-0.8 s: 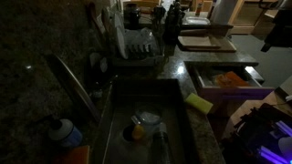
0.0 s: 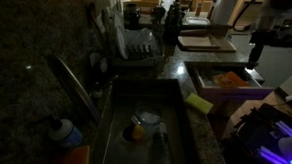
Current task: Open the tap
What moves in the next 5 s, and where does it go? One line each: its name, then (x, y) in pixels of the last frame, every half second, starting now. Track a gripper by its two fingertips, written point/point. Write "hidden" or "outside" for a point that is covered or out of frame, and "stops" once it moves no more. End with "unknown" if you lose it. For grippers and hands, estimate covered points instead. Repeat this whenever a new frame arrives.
black robot gripper: (249, 69)/(254, 62) (230, 86)/(234, 78) (212, 103)/(214, 94) (190, 115)/(192, 105) (164, 117)/(166, 108) (145, 115)/(149, 107) (129, 101)/(135, 94) (116, 99)/(121, 91) (108, 97)/(114, 89) (96, 90)/(102, 82) (91, 88)/(97, 80)

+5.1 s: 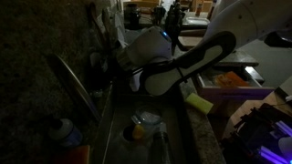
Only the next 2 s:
metal tap lever handle: (106, 84) (106, 84) (106, 84) (104, 83) (100, 80)

